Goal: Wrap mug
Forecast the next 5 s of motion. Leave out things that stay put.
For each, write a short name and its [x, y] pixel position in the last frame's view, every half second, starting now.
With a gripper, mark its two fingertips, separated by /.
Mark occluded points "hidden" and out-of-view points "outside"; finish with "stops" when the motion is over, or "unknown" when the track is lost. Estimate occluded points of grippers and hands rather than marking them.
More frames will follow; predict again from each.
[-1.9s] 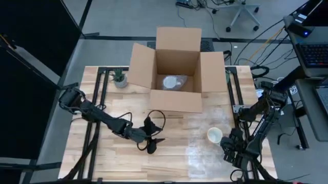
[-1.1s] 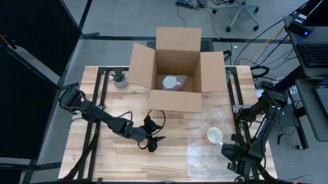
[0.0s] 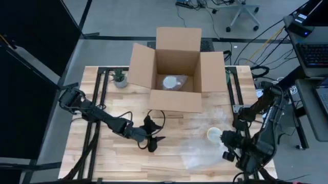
right gripper: [221, 139]/[222, 141] [219, 165]/[222, 167] [224, 176]/[227, 180] [220, 168]/[223, 174] [212, 156]/[216, 162] [208, 150]/[212, 156] [206, 148]/[210, 152] stops

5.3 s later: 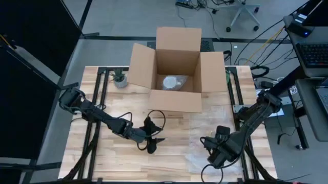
clear bubble wrap sheet: [213, 141] [213, 141] [213, 141] [213, 141] [213, 141] [213, 141] [213, 140] [213, 139] [213, 134] [213, 137] [214, 134]
right gripper: [207, 149]/[211, 153] [216, 155]/[221, 160] [217, 162]/[222, 168] [211, 169]/[216, 174] [204, 176]/[211, 179] [204, 178]/[209, 180] [207, 177]/[209, 179] [211, 172]/[213, 174] [217, 156]/[219, 158] [214, 147]/[216, 149] [214, 135]/[216, 137]

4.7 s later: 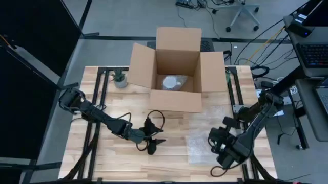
yellow and white mug: hidden [217, 138] [217, 138] [217, 138] [214, 139] [210, 140] [206, 142] [198, 145] stops
clear bubble wrap sheet: [212, 136] [215, 133] [217, 132] [217, 131] [213, 133] [207, 135] [202, 137] [195, 140] stops
left gripper: [164, 131]/[166, 140] [164, 131]/[166, 140] [164, 131]/[166, 140] [164, 132]/[166, 141] [165, 133]/[167, 142] [167, 133]/[168, 142] [168, 134]/[170, 143] [171, 138]/[172, 148] [172, 137]/[173, 147] [185, 138]/[186, 146] [187, 140]/[187, 145]
right gripper: [212, 143]/[214, 145] [215, 130]/[217, 132] [216, 123]/[218, 125] [215, 114]/[217, 117] [209, 116]/[211, 119] [202, 120]/[203, 123] [195, 125]/[196, 128] [187, 127]/[188, 130] [184, 124]/[186, 127] [184, 131]/[186, 133] [183, 133]/[186, 137]

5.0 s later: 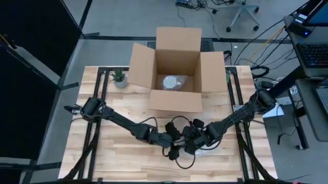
yellow and white mug: [196, 146] [196, 146] [196, 146] hidden hidden hidden hidden hidden [190, 143] [192, 143] [195, 143]
left gripper: [187, 140]/[187, 145] [186, 141]/[186, 145] [186, 142]/[186, 146] [186, 142]/[186, 145] [185, 140]/[185, 146] [177, 139]/[176, 145] [176, 139]/[175, 145] [181, 138]/[181, 146] [185, 137]/[186, 147] [187, 135]/[188, 144] [188, 133]/[190, 142]
right gripper: [183, 133]/[186, 137] [191, 134]/[194, 140] [196, 135]/[199, 143] [188, 136]/[191, 144] [184, 139]/[186, 144] [182, 140]/[184, 143] [183, 139]/[185, 143] [184, 136]/[187, 142] [186, 134]/[190, 141] [190, 130]/[192, 139] [193, 127]/[194, 136]

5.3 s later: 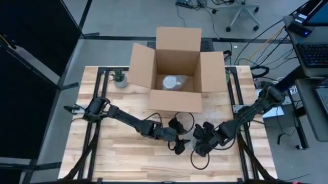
left gripper: [189, 132]/[191, 141] [188, 132]/[191, 141] [188, 133]/[191, 142] [192, 135]/[194, 143] [195, 138]/[197, 144] [197, 140]/[198, 145] [197, 140]/[198, 145] [197, 137]/[199, 145] [195, 135]/[197, 144] stops
right gripper: [195, 125]/[195, 135] [195, 126]/[196, 134] [195, 127]/[196, 133] [195, 129]/[196, 136] [194, 132]/[197, 139] [195, 137]/[199, 145] [196, 143]/[200, 150] [197, 145]/[200, 150] [196, 145]/[199, 148] stops

